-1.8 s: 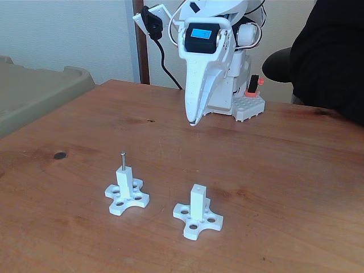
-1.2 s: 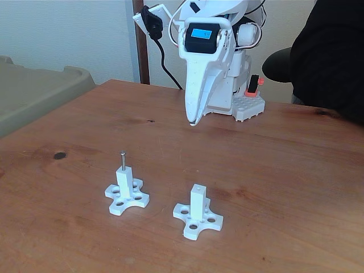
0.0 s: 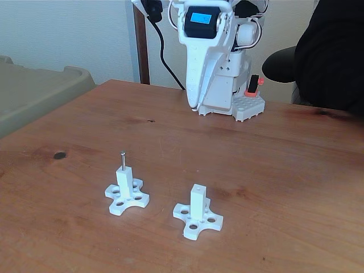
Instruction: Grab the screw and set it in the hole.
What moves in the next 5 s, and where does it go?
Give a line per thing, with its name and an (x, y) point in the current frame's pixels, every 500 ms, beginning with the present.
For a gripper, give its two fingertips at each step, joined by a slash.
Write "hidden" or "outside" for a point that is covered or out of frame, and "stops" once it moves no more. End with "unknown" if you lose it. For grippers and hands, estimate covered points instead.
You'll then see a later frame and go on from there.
gripper: (194, 108)/(194, 108) (186, 96)/(186, 96) (169, 87)/(169, 87) (151, 93)/(151, 93) (139, 119)/(131, 121) (135, 125)/(120, 130) (134, 132)/(117, 139) (130, 141)/(112, 149) (129, 147)/(111, 156) (130, 154)/(112, 163) (127, 155)/(109, 165)

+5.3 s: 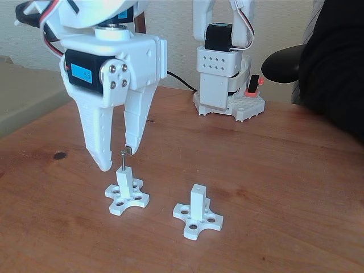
silver screw: (123, 162) (123, 162) (123, 162) (123, 162) (123, 162) (123, 162) (123, 162) (123, 162) (121, 161) (119, 159) (137, 156)
gripper: (128, 159)/(109, 169) (127, 161)/(108, 172) (128, 163)/(110, 174) (126, 165)/(107, 176) (126, 165)/(107, 176) (123, 166)/(109, 174) (123, 165)/(114, 171) (123, 165)/(119, 167) (122, 166)/(121, 167) (119, 159)/(118, 160) (136, 151)/(135, 152)

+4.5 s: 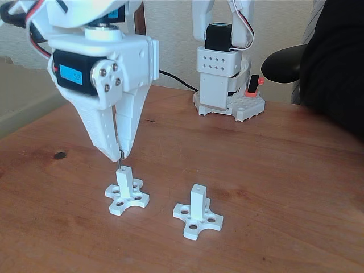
silver screw: (119, 159) (137, 156) (158, 154) (182, 154) (197, 160) (200, 163) (201, 166) (201, 174) (200, 178) (198, 179) (196, 180)
gripper: (119, 159)/(118, 160) (136, 151)/(135, 152) (158, 149)/(157, 149) (188, 154)/(187, 155) (198, 162)/(198, 163) (203, 162)/(203, 163) (203, 168)/(203, 169) (203, 176)/(202, 177) (203, 178)/(202, 179) (202, 181)/(202, 182) (198, 181)/(198, 182)

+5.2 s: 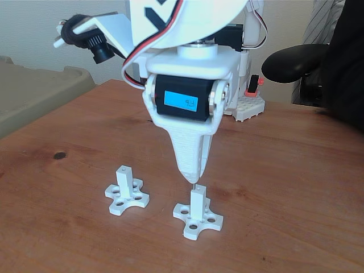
silver screw: (195, 180) (196, 180) (197, 180) (198, 179) (200, 178) (202, 180) (198, 179) (198, 180) (199, 181) (199, 181) hidden
gripper: (196, 180)/(195, 182) (199, 181)/(198, 182) (200, 181)/(200, 182) (201, 179)/(200, 181) (202, 178)/(201, 179) (205, 180)/(204, 182) (200, 180)/(199, 181) (201, 180)/(200, 181) (202, 181)/(201, 182) (201, 184)/(201, 185) (202, 183)/(198, 192)

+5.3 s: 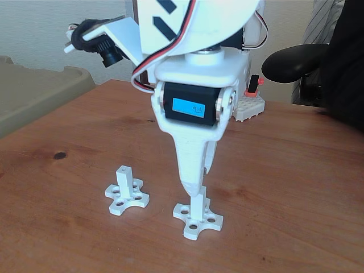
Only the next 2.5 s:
gripper: (203, 178)/(196, 193) (180, 172)/(168, 190) (180, 130)/(180, 130) (194, 115)/(194, 115) (197, 128)/(197, 128) (194, 120)/(194, 120)

